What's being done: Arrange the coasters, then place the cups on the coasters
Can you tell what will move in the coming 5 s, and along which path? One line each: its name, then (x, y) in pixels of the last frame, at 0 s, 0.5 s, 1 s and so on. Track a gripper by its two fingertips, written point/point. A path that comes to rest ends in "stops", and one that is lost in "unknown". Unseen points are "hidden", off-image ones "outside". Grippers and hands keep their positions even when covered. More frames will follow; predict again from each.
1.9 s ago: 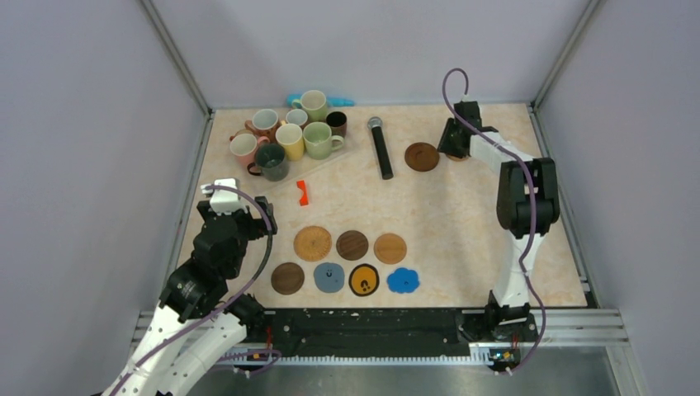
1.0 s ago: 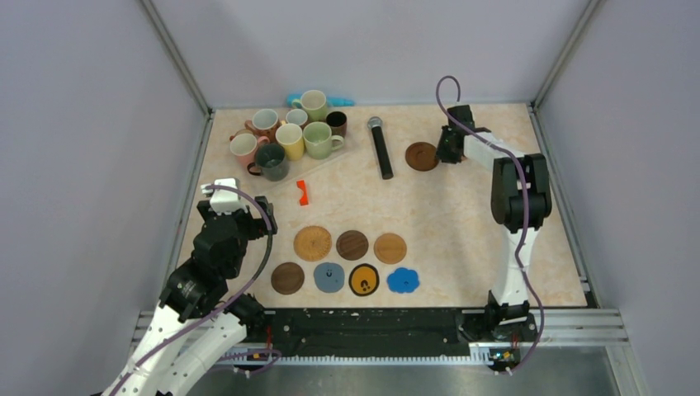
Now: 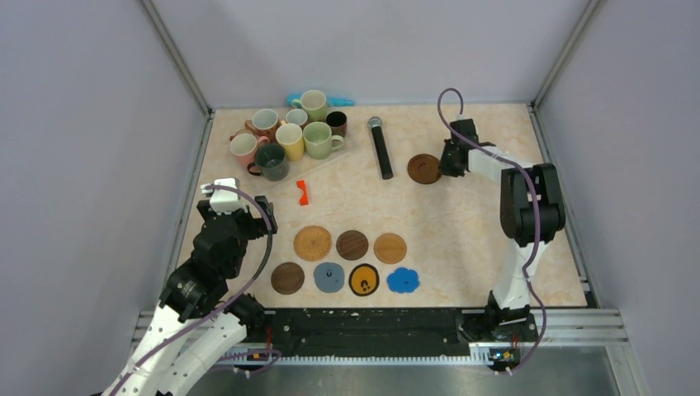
dark brown wooden coaster: (424, 168) (420, 191) (399, 208) (379, 207) (359, 206) (343, 207) (339, 210) stops
robot's right gripper: (439, 173)/(442, 174) (437, 194)/(440, 195) (415, 209)/(418, 209) (395, 206)/(398, 206) (376, 202)/(378, 202) (357, 203)/(360, 203) (353, 207)/(356, 207) (351, 209)/(361, 208) (405, 152)/(416, 154) (444, 147)/(454, 147) (444, 146)/(454, 145)

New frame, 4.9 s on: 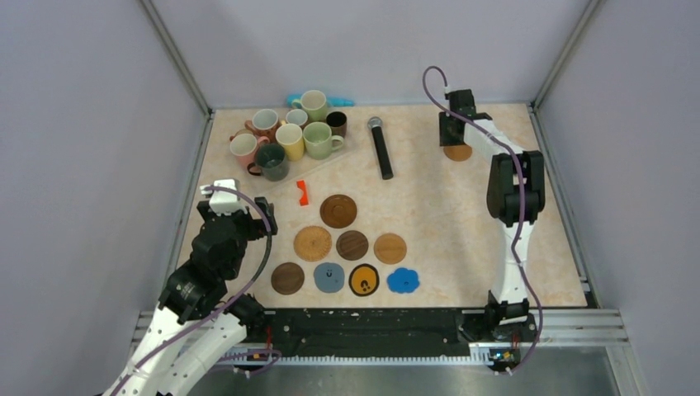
small light wooden coaster: (457, 149) (458, 150) (456, 154) (441, 172) (420, 190) (397, 207) (383, 215) (378, 216) stops
robot's right gripper: (444, 144)/(455, 143) (442, 151)/(450, 150) (442, 156)/(447, 156) (433, 175)/(437, 175) (408, 194)/(412, 194) (384, 210)/(387, 210) (371, 219)/(374, 219) (362, 217)/(366, 217) (363, 218)/(370, 217) (369, 201)/(392, 197) (382, 191)/(412, 188)

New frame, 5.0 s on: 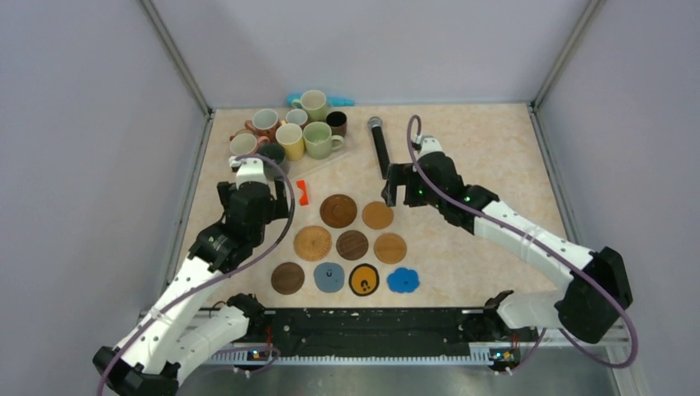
dark green mug: (270, 162) (270, 162) (270, 162) (270, 162) (270, 162) (273, 164) (273, 164) (283, 165) (324, 178) (335, 188) (335, 193)
robot's left gripper: (241, 200)/(277, 196) (236, 184)/(258, 171) (244, 165)/(260, 151) (257, 172)/(269, 161) (259, 172)/(267, 165) (261, 170)/(262, 170) (258, 169)/(258, 169) (264, 168)/(264, 168) (314, 179)/(314, 179) (320, 186)/(320, 186) (319, 190)/(319, 190)
robot's right gripper: (383, 193)/(414, 189) (387, 214)/(416, 208) (386, 218)/(413, 210) (386, 219)/(412, 211) (386, 221)/(413, 213) (388, 224)/(414, 216) (389, 225)/(415, 218) (391, 225)/(417, 218) (397, 224)/(425, 218) stops

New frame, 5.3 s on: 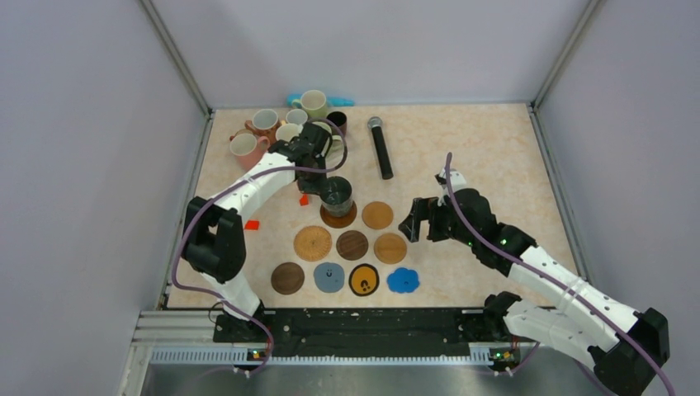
robot's left gripper: (321, 193)/(321, 193) (321, 197)/(321, 197) (318, 199)/(330, 198) (297, 154)/(317, 151) (293, 137)/(307, 130) (299, 142)/(311, 135) (305, 145)/(315, 139) (307, 146)/(315, 141) (308, 146)/(316, 141) (311, 147)/(317, 143) (313, 148)/(314, 147)

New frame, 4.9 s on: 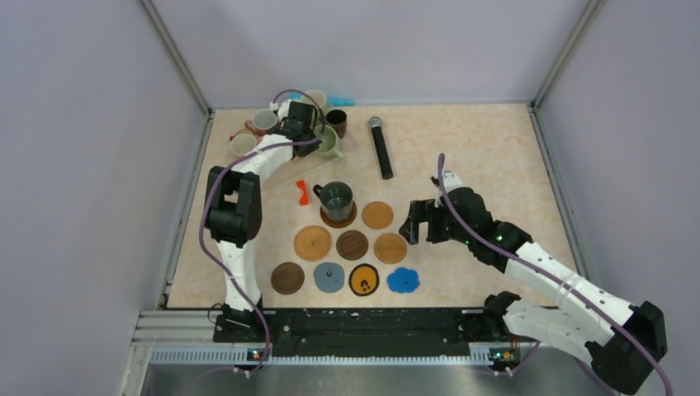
light green mug: (326, 141) (327, 141) (327, 144) (313, 148) (302, 185) (310, 225) (310, 233) stops
robot's left gripper: (313, 149)/(314, 148) (314, 147)/(315, 146) (313, 148)/(314, 147) (294, 145)/(296, 144) (282, 189)/(284, 189) (290, 222)/(292, 222) (290, 228)/(292, 228) (291, 229)/(292, 229) (290, 229)/(300, 227) (272, 203)/(286, 199) (227, 158)/(238, 149)

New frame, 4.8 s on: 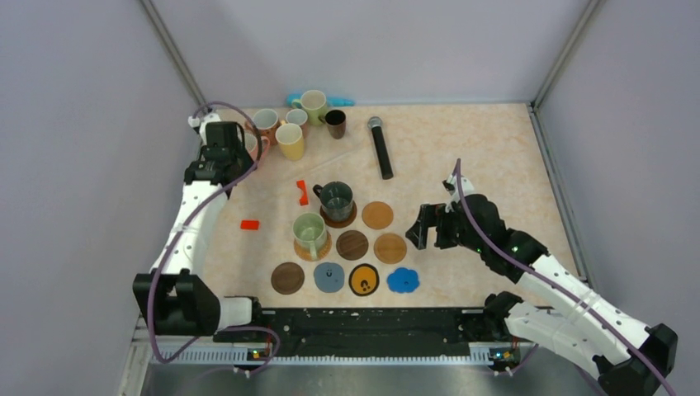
pink mug: (248, 151) (249, 151) (251, 151) (254, 153) (254, 151) (255, 157) (261, 174) (262, 195) (258, 218) (255, 240) (276, 257)
robot's left gripper: (236, 172)/(248, 165) (226, 149)/(236, 141) (232, 158)/(240, 151) (235, 159)/(240, 156) (235, 159)/(236, 159) (235, 157)/(236, 157) (242, 178)/(243, 178) (247, 205)/(248, 205) (246, 231)/(247, 230) (241, 258)/(242, 257) (259, 272)/(260, 270)

